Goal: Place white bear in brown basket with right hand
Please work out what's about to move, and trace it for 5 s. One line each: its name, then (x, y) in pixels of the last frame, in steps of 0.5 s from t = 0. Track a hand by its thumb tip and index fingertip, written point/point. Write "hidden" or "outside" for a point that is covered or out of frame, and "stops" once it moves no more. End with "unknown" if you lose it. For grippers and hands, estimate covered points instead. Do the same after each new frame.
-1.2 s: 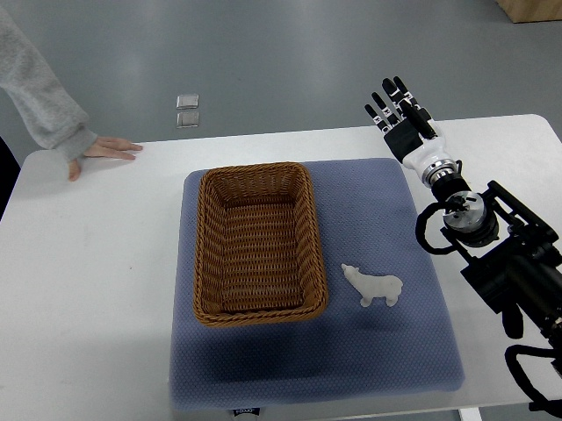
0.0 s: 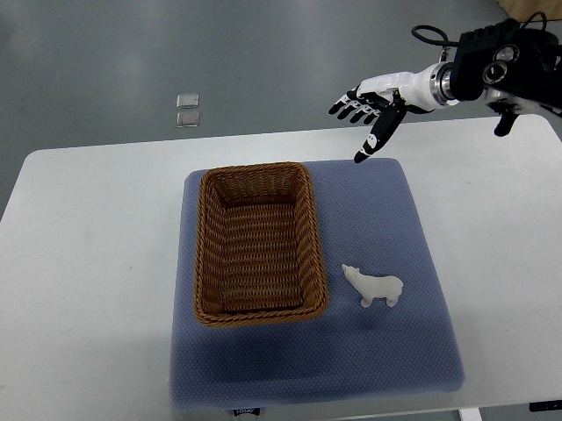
white toy bear: (373, 286) (373, 286) (373, 286) (373, 286) (373, 286) (373, 286) (382, 233) (397, 146) (325, 141) (249, 191) (239, 227)
black and white robot hand: (357, 160)/(331, 111) (364, 199)/(336, 152) (371, 237)/(341, 192) (376, 271)/(346, 228) (375, 283)/(351, 244) (374, 295)/(356, 260) (382, 247)/(369, 213) (396, 160)/(387, 124) (324, 156)/(314, 121) (249, 205)/(237, 173) (241, 238)/(229, 208)

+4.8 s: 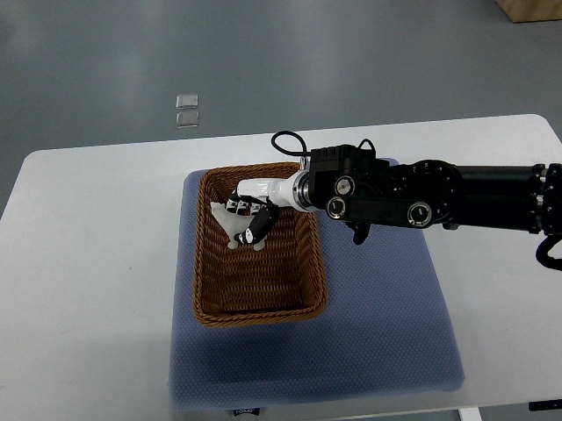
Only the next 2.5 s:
white toy bear: (240, 225) (238, 230) (235, 235) stops
black and white robot hand: (239, 239)/(228, 208) (245, 237)/(229, 208) (251, 236)/(230, 207) (291, 203)/(266, 174) (354, 148)/(324, 119) (418, 93)/(383, 64)

